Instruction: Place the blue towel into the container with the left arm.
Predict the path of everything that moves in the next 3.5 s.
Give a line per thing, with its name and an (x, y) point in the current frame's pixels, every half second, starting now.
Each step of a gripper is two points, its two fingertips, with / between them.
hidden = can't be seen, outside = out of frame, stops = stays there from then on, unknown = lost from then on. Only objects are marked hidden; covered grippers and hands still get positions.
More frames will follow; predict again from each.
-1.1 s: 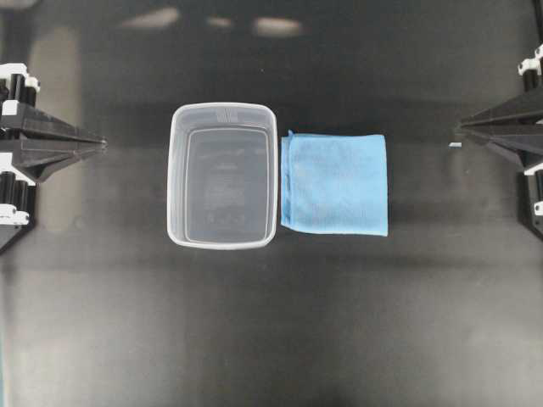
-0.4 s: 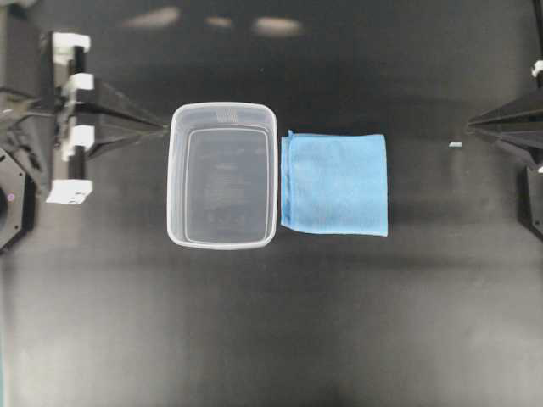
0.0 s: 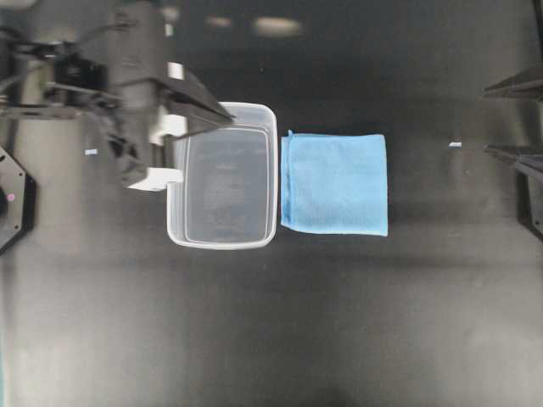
blue towel: (334, 184) (334, 184) (334, 184) (334, 184) (335, 186) (330, 162) (290, 145) (229, 142)
robot's left gripper: (227, 112)/(228, 120) (305, 90)/(309, 158) (333, 140)/(333, 195) (338, 155)/(337, 205) (336, 184)/(336, 195) (358, 158)/(358, 167) (262, 116)/(262, 126) (221, 131)/(221, 141)
robot's right gripper: (489, 155)/(484, 86) (503, 150)/(499, 81) (503, 150)/(499, 82) (503, 151)/(498, 82) (503, 149)/(499, 81) (508, 143)/(504, 74) (515, 140)/(510, 70) (516, 139)/(512, 68)

